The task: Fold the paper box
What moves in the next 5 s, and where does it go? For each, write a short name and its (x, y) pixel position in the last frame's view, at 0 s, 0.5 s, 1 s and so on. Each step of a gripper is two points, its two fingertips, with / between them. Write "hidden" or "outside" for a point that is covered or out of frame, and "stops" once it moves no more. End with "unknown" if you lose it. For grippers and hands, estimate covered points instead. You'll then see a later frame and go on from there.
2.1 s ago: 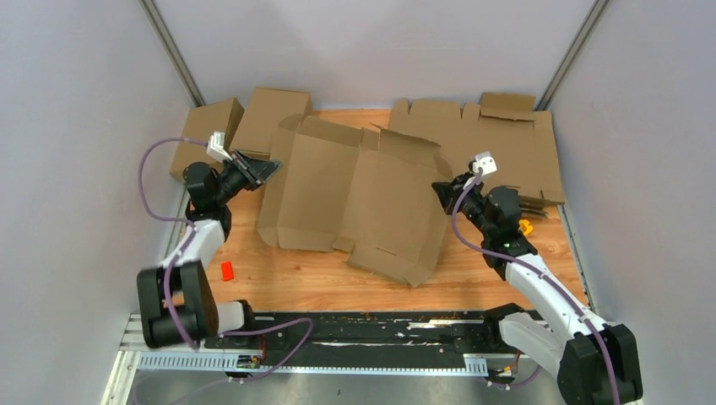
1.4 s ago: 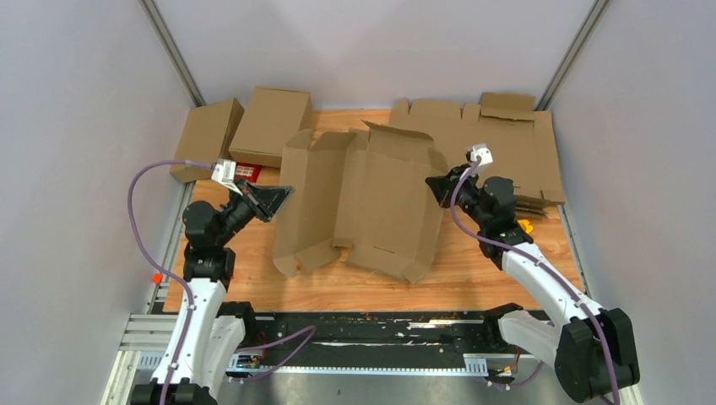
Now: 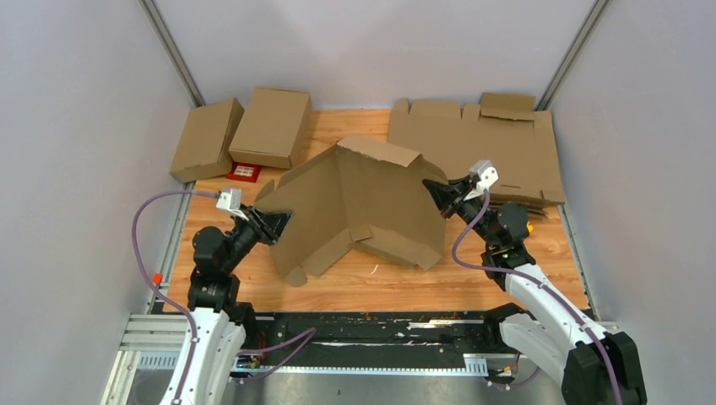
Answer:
unfolded brown cardboard box: (354, 208) (353, 208) (356, 208) (356, 204) (355, 199) (352, 190) (348, 175) (346, 164) (345, 161) (348, 164) (354, 167)
robot's left gripper: (286, 210)/(291, 210) (288, 209)/(288, 209) (294, 214)/(294, 214) (302, 215)/(302, 215) (304, 209)/(304, 209) (308, 208)/(308, 208) (310, 196)/(310, 196) (312, 174)/(312, 174) (314, 176)/(314, 176) (307, 181)/(307, 181) (309, 183)/(309, 183)
robot's right gripper: (423, 179)/(424, 178) (415, 192)/(427, 185) (417, 217)/(427, 212) (407, 212)/(415, 212) (397, 215)/(420, 210) (395, 228)/(419, 222) (389, 219)/(414, 212) (381, 197)/(404, 192) (379, 203)/(404, 196) (379, 201)/(401, 197) (389, 195)/(410, 199)

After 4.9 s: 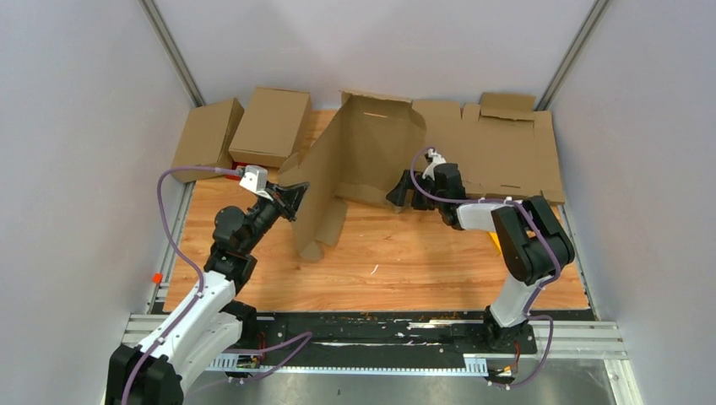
robot's right gripper: (387, 195)/(409, 198) (394, 190)/(409, 201) (393, 180)/(413, 190) (388, 201)/(412, 201) (389, 205)/(415, 198) (386, 204)/(405, 199) (388, 194)/(403, 198) (386, 190)/(399, 196) (386, 194)/(411, 198) (406, 205)/(433, 207) (414, 202)/(442, 200)

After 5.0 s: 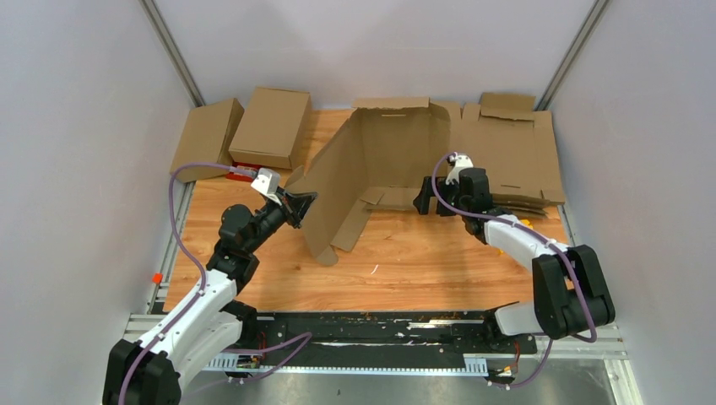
unfolded brown cardboard box: (366, 172) (366, 172) (361, 169) (353, 172) (345, 175) (342, 172) (343, 172) stops
robot's left gripper: (316, 192)/(316, 192) (316, 192)/(316, 192) (317, 192)/(317, 192) (321, 192)/(321, 192) (310, 194)/(310, 194) (310, 193)/(310, 193) (312, 192)/(312, 192) (322, 193)/(322, 193) (314, 190)/(314, 190) (312, 191)/(312, 191) (334, 200)/(334, 200)
robot's right gripper: (415, 201)/(442, 200) (426, 186)/(454, 187) (413, 191)/(432, 189) (397, 200)/(411, 198) (383, 213)/(396, 209) (383, 210)/(397, 205) (382, 212)/(397, 206) (388, 209)/(398, 206) (402, 203)/(404, 203) (403, 193)/(404, 194) (400, 191)/(401, 192)

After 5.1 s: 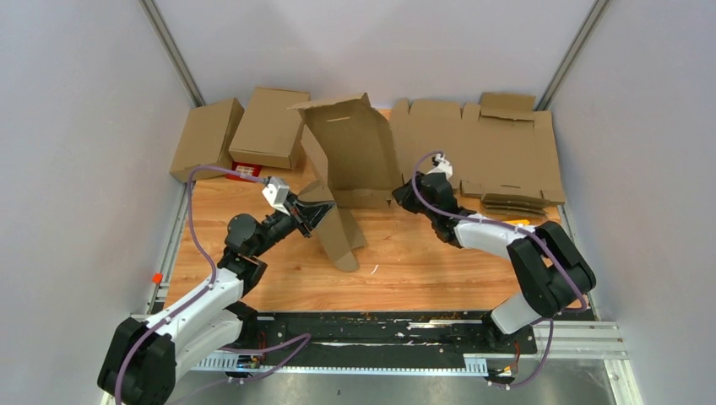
robot's right gripper: (394, 192)/(396, 193) (393, 208)/(401, 208) (389, 203)/(406, 199) (378, 213)/(401, 202) (382, 212)/(398, 205) (386, 207)/(396, 203) (387, 203)/(400, 200) (379, 194)/(402, 187) (381, 186)/(408, 178) (382, 182)/(400, 176) (372, 192)/(388, 186)

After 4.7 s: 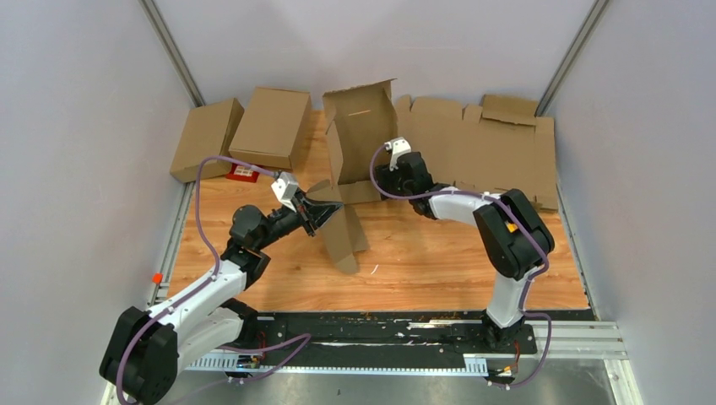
unfolded brown cardboard box: (355, 166) (339, 171) (336, 171) (339, 174) (342, 175) (343, 175) (343, 175) (343, 173) (340, 170) (335, 169) (331, 170)
robot's left gripper: (342, 203)/(342, 203) (331, 207)/(331, 207) (327, 212)/(327, 212) (324, 218)/(324, 218) stops
robot's right gripper: (379, 187)/(395, 181) (365, 190)/(383, 184) (361, 189)/(381, 182) (360, 193)/(384, 187) (358, 195)/(384, 188) (360, 196)/(387, 189) (362, 192)/(388, 186) (360, 189)/(387, 183) (358, 182)/(382, 177) (354, 178)/(379, 173) (351, 182)/(375, 176)

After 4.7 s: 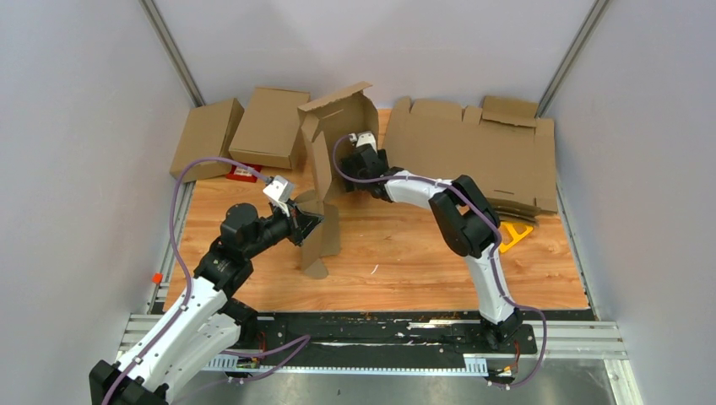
robot's left gripper: (324, 217)/(324, 217) (323, 217)/(323, 217) (315, 216)/(315, 216) (293, 221)/(297, 222) (303, 217)/(303, 217) (307, 218)/(307, 218) stops
robot's right gripper: (352, 181)/(377, 175) (349, 181)/(372, 176) (352, 182)/(372, 178) (352, 182)/(371, 179) (346, 184)/(365, 180) (343, 180)/(368, 178) (348, 184)/(375, 179) (348, 183)/(372, 178) (345, 170)/(345, 169) (335, 170)/(336, 170) (333, 173)/(334, 173)

